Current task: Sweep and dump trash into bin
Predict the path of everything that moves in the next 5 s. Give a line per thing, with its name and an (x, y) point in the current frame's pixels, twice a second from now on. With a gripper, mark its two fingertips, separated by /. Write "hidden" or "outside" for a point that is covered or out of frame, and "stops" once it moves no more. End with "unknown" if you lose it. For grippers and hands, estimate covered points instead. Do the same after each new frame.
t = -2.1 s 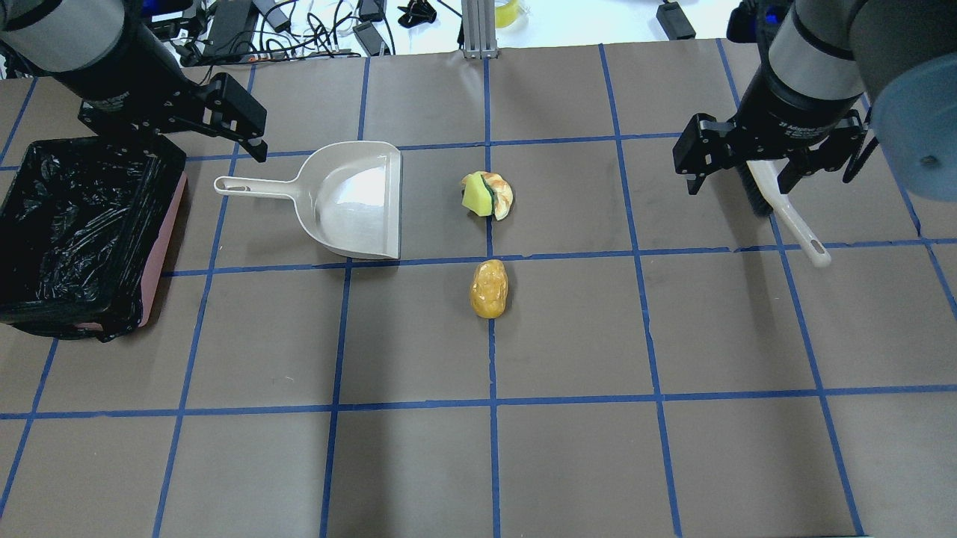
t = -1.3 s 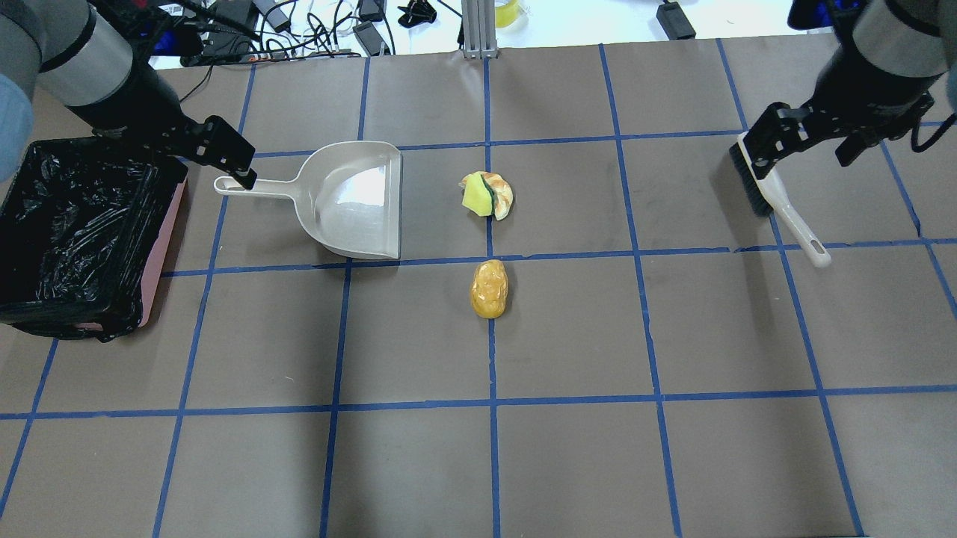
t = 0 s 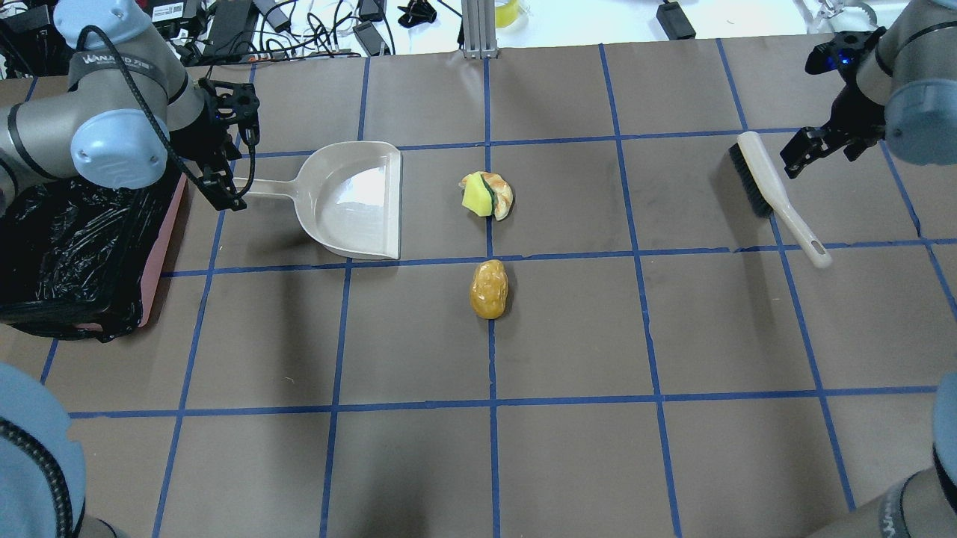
white hand brush: (775, 194) (775, 194) (775, 194) (775, 194) (775, 194) (774, 194) (771, 190) (744, 181) (662, 171) (576, 175) (538, 184)
robot's left gripper: (237, 162)/(242, 208) (253, 169)/(253, 213) (258, 173)/(257, 212) (260, 186)/(260, 203) (261, 187)/(261, 203) (258, 180)/(258, 196) (262, 187)/(262, 203) stops
robot's right gripper: (791, 172)/(847, 156) (781, 190)/(833, 176) (779, 207)/(830, 194) (778, 218)/(826, 207) (777, 234)/(816, 225) (781, 238)/(809, 232) (788, 235)/(802, 232) (752, 219)/(767, 217) (645, 212)/(661, 211) (575, 220)/(591, 220) (530, 231)/(544, 231)

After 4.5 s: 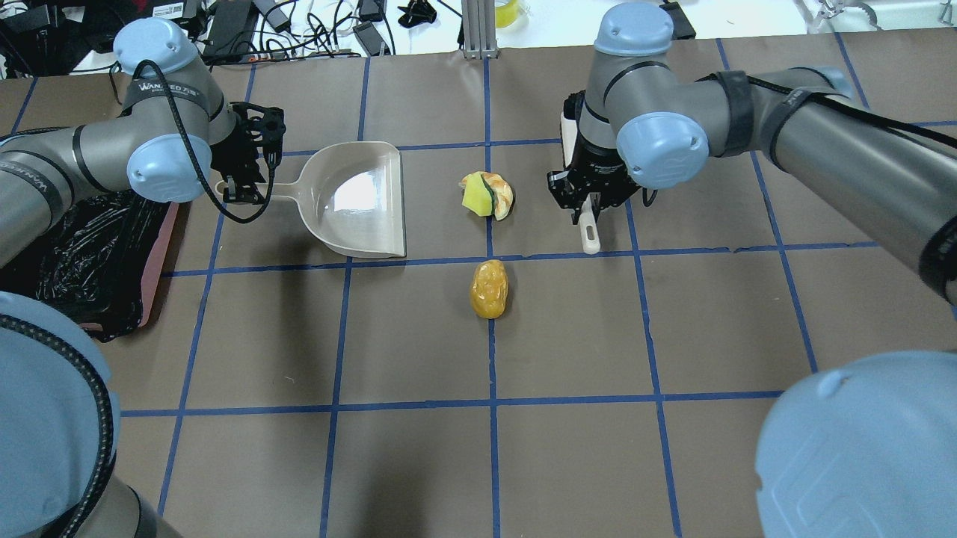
beige dustpan: (338, 197) (338, 199) (339, 200) (339, 200) (339, 200) (339, 202) (336, 214) (332, 233) (334, 248) (335, 263) (336, 275)
white hand brush: (579, 175) (539, 183) (509, 196) (460, 195) (401, 192) (368, 193) (386, 180) (423, 178) (460, 227) (496, 276) (516, 311)
yellow-green sponge: (477, 194) (476, 194) (471, 191) (426, 185) (389, 178) hidden hidden (350, 196) (351, 210) (351, 225) (351, 236)
curved croissant piece: (496, 194) (496, 194) (492, 191) hidden hidden hidden hidden (364, 210) (365, 224) (366, 237) (366, 248)
robot's left gripper: (263, 188)/(262, 204) (263, 189)/(262, 205) (264, 190)/(263, 206) (264, 190)/(263, 206) (264, 191)/(263, 207) (265, 191)/(263, 207) (259, 204)/(257, 220) (255, 234)/(253, 251) (255, 264)/(253, 281) stops
robot's right gripper: (579, 220)/(594, 219) (531, 230)/(546, 231) (500, 241)/(514, 243) (442, 240)/(457, 243) (378, 231)/(392, 237) (335, 235)/(349, 241) (377, 222)/(392, 228) (462, 233)/(479, 237) (520, 304)/(539, 304) (535, 354)/(553, 354) (510, 349)/(527, 349)

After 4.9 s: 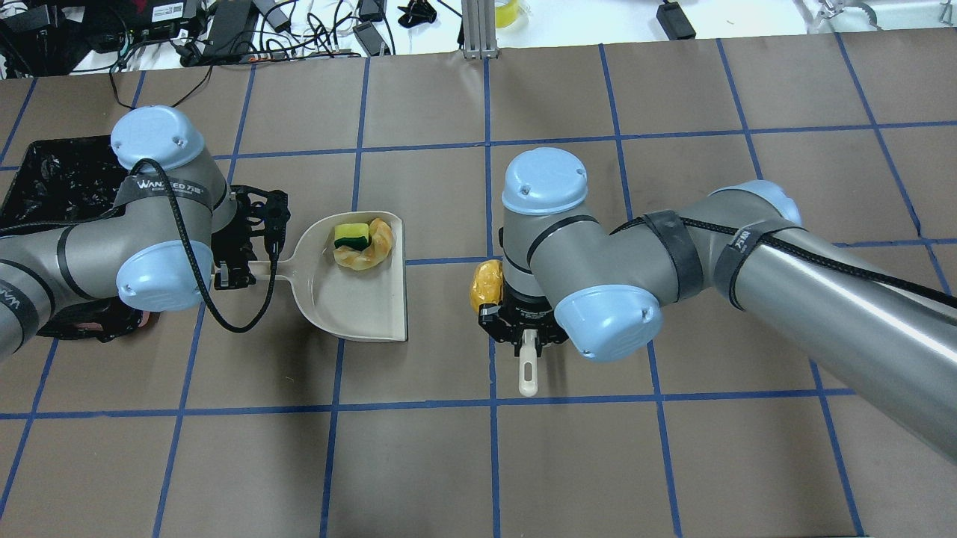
beige dustpan: (336, 275) (334, 274) (332, 274) (329, 274) (323, 264) (315, 250) (252, 209) (101, 217) hidden hidden hidden
white hand brush: (525, 314) (482, 300) (438, 286) (395, 272) (510, 214) (651, 161) (737, 161) (756, 170) (761, 175) (764, 179) (766, 185)
yellow-green sponge: (351, 236) (348, 236) (346, 235) (343, 235) (335, 225) (325, 211) (260, 169) (101, 178) hidden hidden hidden
curved croissant piece: (366, 248) (363, 248) (360, 247) (356, 247) (352, 234) (345, 218) (282, 175) (129, 180) hidden hidden hidden
orange-yellow potato: (489, 288) (443, 287) (397, 286) (350, 284) (342, 274) (335, 261) (274, 218) (117, 227) (59, 240) (41, 252) (36, 261)
robot's left gripper: (254, 266)/(252, 283) (253, 264)/(251, 281) (252, 262)/(250, 280) (248, 262)/(246, 280) (235, 257)/(234, 274) (232, 250)/(232, 267) (173, 222)/(174, 240) outside outside outside outside
robot's right gripper: (520, 352)/(537, 353) (452, 342)/(468, 343) (370, 316)/(386, 320) (377, 309)/(393, 312) (488, 258)/(506, 259) (662, 200)/(680, 201) (741, 201)/(758, 202) (765, 213)/(780, 212) (772, 216)/(788, 215) (773, 221)/(789, 220) (771, 225)/(788, 224)

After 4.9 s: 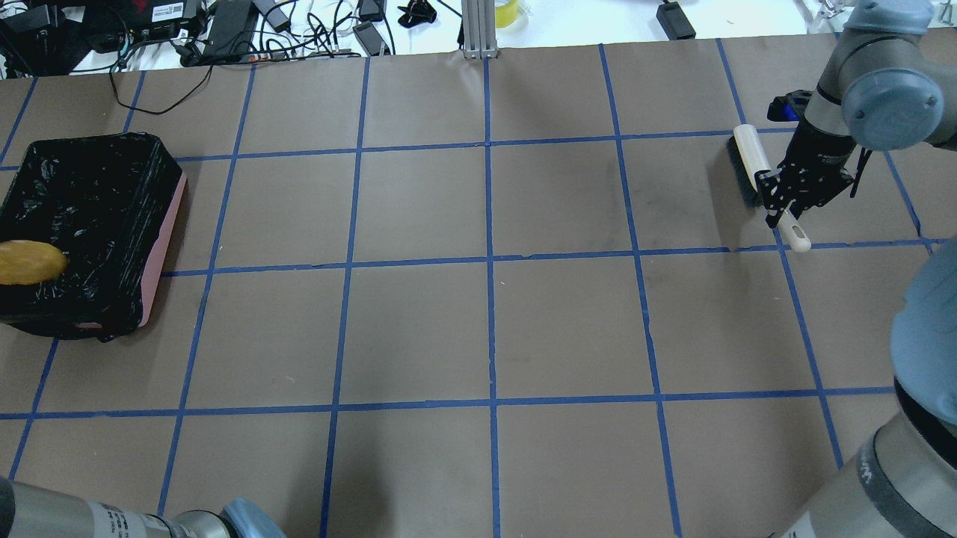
beige dustpan: hidden (0, 232) (0, 228) (0, 193) (81, 132) (185, 100) (265, 137) (323, 168) (331, 180) (344, 183) (348, 186)
yellow-green sponge: hidden (22, 196) (75, 201) (120, 206) hidden (120, 206) stops
curved croissant piece: hidden (45, 227) (83, 230) (115, 232) stops
orange-yellow potato: (27, 262) (70, 259) (87, 261) stops
robot's left gripper: outside outside outside outside outside (120, 97)/(120, 118) (212, 138)/(210, 155) (247, 172)/(247, 187) (252, 177)/(252, 192) (267, 174)/(266, 190) (272, 177)/(271, 192)
robot's right gripper: (772, 224)/(787, 224) (760, 222)/(801, 221) (764, 207)/(815, 206) (772, 149)/(841, 148) (694, 125)/(769, 124) (674, 135)/(749, 132) (679, 137)/(755, 133) (679, 138)/(755, 134) (678, 142)/(753, 138) stops

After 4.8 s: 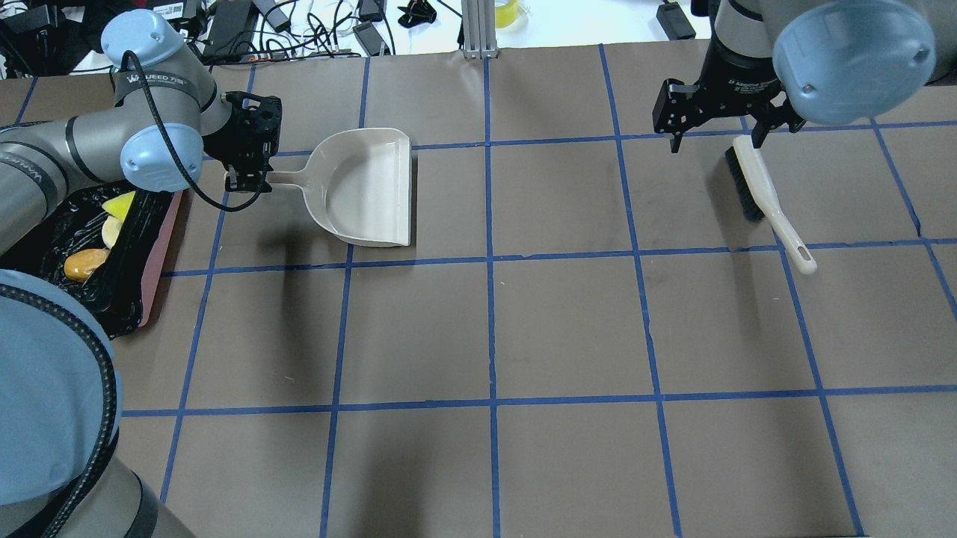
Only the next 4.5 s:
robot's left gripper: (271, 176)/(269, 192) (269, 169)/(268, 194) (263, 149)/(263, 188) (275, 115)/(293, 158) (266, 107)/(319, 142) (220, 143)/(293, 162) (203, 155)/(282, 160) (197, 158)/(276, 162) (195, 164)/(268, 161) (154, 153)/(237, 150)
robot's right gripper: (677, 147)/(752, 143) (677, 147)/(752, 143) (677, 147)/(752, 143) (677, 146)/(752, 143) (677, 146)/(752, 143) (679, 145)/(754, 141) (678, 145)/(754, 141) (678, 144)/(754, 141) (673, 139)/(749, 137) (653, 135)/(728, 139)

